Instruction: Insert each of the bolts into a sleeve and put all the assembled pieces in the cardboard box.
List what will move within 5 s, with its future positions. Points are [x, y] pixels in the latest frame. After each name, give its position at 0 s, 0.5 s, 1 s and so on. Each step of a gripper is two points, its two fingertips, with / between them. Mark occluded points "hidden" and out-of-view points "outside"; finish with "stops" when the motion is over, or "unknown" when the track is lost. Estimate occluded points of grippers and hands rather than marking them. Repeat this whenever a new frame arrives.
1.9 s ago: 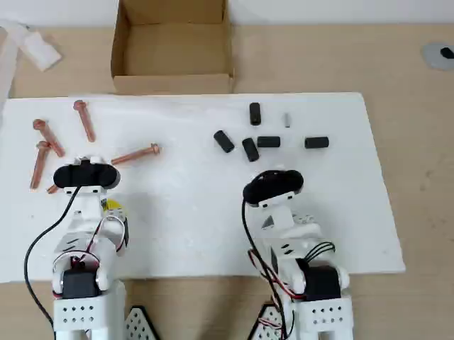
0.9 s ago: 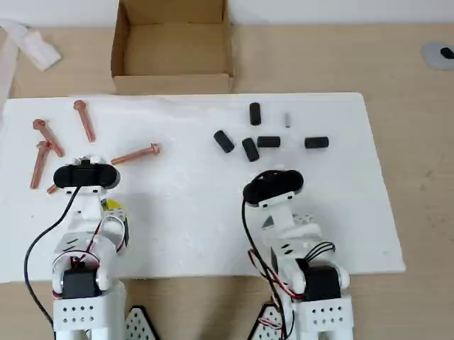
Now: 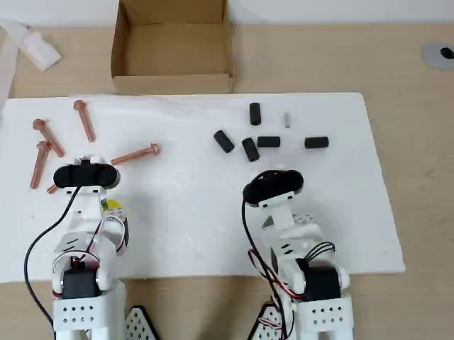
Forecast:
copper bolt: [84, 120] [84, 120] [84, 120] [84, 120] [84, 120] [84, 120] [84, 120] [85, 123] [85, 126] [86, 130] [78, 125]
left gripper: [91, 177]/[99, 177] [91, 177]/[99, 177] [77, 156]/[87, 156] [62, 136]/[74, 135] [57, 123]/[71, 121] [58, 116]/[75, 112] [59, 109]/[78, 104] [62, 111]/[82, 105] [67, 119]/[86, 113] [71, 126]/[91, 121] [72, 120]/[82, 117]
right gripper: [265, 183]/[273, 181] [265, 183]/[273, 181] [268, 168]/[276, 165] [270, 152]/[280, 149] [268, 140]/[280, 136] [263, 130]/[278, 125] [257, 121]/[276, 115] [248, 120]/[268, 112] [235, 123]/[255, 115] [222, 127]/[242, 117] [226, 125]/[247, 118]

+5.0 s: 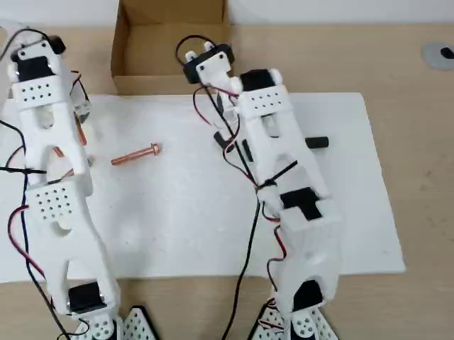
copper bolt: [78, 125] [68, 116] [60, 110] [59, 112] [61, 115] [61, 115] [60, 113] [58, 111] [72, 113] [96, 118] [121, 123]
left gripper: [72, 120]/[82, 117] [61, 108]/[71, 106] [53, 102]/[63, 100] [53, 105]/[62, 102] [54, 107]/[64, 104] [54, 108]/[64, 105] [53, 106]/[63, 103] [51, 104]/[61, 101] [65, 106]/[76, 103] [89, 111]/[101, 108] [113, 116]/[126, 113]
right gripper: [226, 125]/[247, 118] [219, 136]/[239, 126] [214, 132]/[235, 122] [215, 136]/[235, 126] [212, 143]/[232, 131] [214, 146]/[228, 138] [213, 136]/[225, 129] [211, 122]/[223, 116] [213, 125]/[226, 118] [218, 138]/[232, 131] [223, 152]/[238, 144]

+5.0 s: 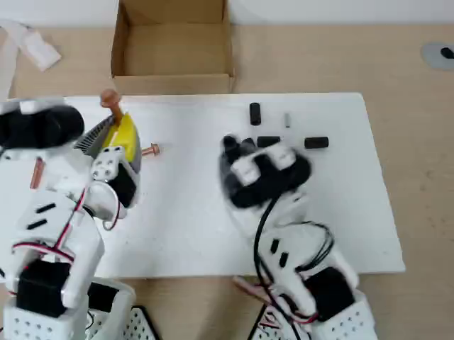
copper bolt: [121, 123] [142, 134] [163, 144] [169, 147] [175, 151] [177, 159] [177, 162] [183, 160] [187, 154] [189, 152] [183, 151]
black sleeve: [231, 145] [213, 155] [195, 165] [192, 167] [193, 169] [193, 170] [192, 169] [193, 170] [193, 170] hidden [201, 163]
left gripper: [113, 116]/[126, 113] [133, 126]/[148, 125] [153, 136]/[169, 137] [159, 139]/[175, 139] [165, 142]/[182, 144] [166, 150]/[183, 153] [165, 153]/[183, 156] [173, 151]/[189, 155] [177, 143]/[193, 147] [181, 142]/[196, 145] [175, 141]/[189, 145]
right gripper: [223, 152]/[238, 144] [205, 161]/[219, 150] [187, 171]/[201, 157] [183, 173]/[198, 158] [185, 176]/[199, 159] [185, 177]/[198, 160] [185, 176]/[198, 160] [186, 177]/[199, 160] [186, 177]/[199, 161] [187, 177]/[200, 161] [191, 170]/[206, 156]

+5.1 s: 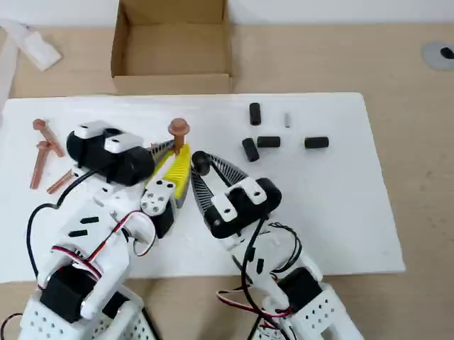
copper bolt: [181, 150] [179, 134] [184, 137] [178, 136] [175, 139] [179, 144] [183, 149] [185, 151] [185, 151] [185, 151] hidden
black sleeve: [201, 163] [201, 164] [192, 176] [190, 174] [190, 174] [190, 175] [191, 175] [191, 176] [192, 175] [192, 175] hidden
left gripper: [174, 141]/[187, 144] [170, 125]/[185, 125] [175, 127]/[189, 129] [169, 128]/[184, 129] [165, 130]/[180, 130] [169, 134]/[184, 136] [173, 139]/[188, 141] [175, 141]/[189, 143] [175, 141]/[189, 144] [167, 140]/[181, 143] [123, 136]/[141, 139]
right gripper: [192, 169]/[208, 154] [192, 169]/[208, 157] [186, 185]/[198, 166] [183, 183]/[197, 165] [182, 182]/[197, 165] [183, 183]/[197, 165] [184, 183]/[197, 166] [185, 183]/[198, 166] [185, 183]/[198, 165] [186, 175]/[199, 158] [187, 136]/[200, 123]

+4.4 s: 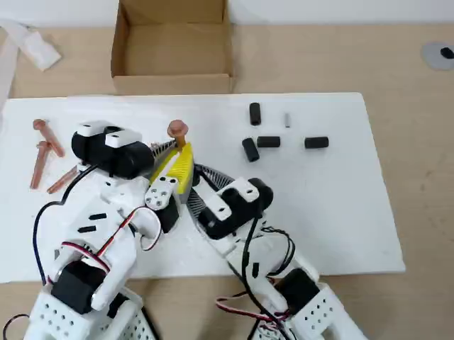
copper bolt: [185, 151] hidden hidden hidden hidden hidden hidden hidden [206, 72] stops
black sleeve: [192, 175] hidden hidden hidden hidden hidden hidden hidden [205, 66] stops
left gripper: [176, 141]/[189, 144] [132, 136]/[149, 140] [88, 132]/[109, 136] [44, 127]/[68, 132] [42, 127]/[67, 132] [38, 127]/[63, 129] [31, 125]/[54, 121] [27, 125]/[47, 117] [31, 131]/[48, 122] [37, 135]/[53, 127] [42, 134]/[54, 128]
right gripper: [186, 183]/[199, 165] [187, 144]/[200, 130] [188, 104]/[201, 95] [189, 65]/[202, 59] [196, 59]/[208, 55] [201, 56]/[213, 53] [202, 59]/[214, 56] [202, 62]/[216, 58] [201, 63]/[218, 59] [201, 64]/[220, 59] [202, 64]/[222, 60]

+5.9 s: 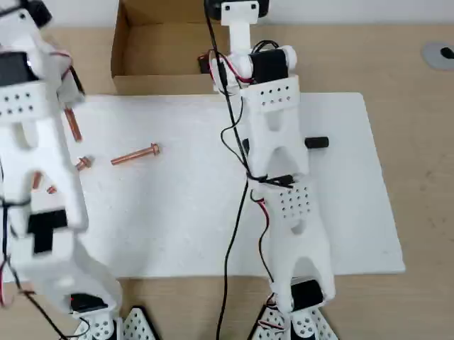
copper bolt: [70, 118] [69, 125] [69, 131] [69, 134] [69, 134] [69, 134] [67, 141] [64, 149] [61, 152] [55, 151] [51, 149]
left gripper: [62, 110]/[72, 106] [60, 115]/[71, 110] [57, 119]/[70, 114] [56, 121]/[70, 115] [56, 121]/[70, 115] [56, 121]/[70, 115] [53, 129]/[67, 123] [49, 136]/[65, 131] [45, 141]/[61, 134] [39, 140]/[54, 131] [35, 139]/[49, 129]
right gripper: [224, 67]/[245, 64] [233, 88]/[256, 85] [242, 110]/[266, 107] [246, 119]/[269, 113] [247, 116]/[264, 111] [248, 117]/[262, 113] [237, 92]/[251, 89] [226, 68]/[239, 65] [219, 69]/[232, 65] [217, 107]/[230, 103] [216, 138]/[229, 132]

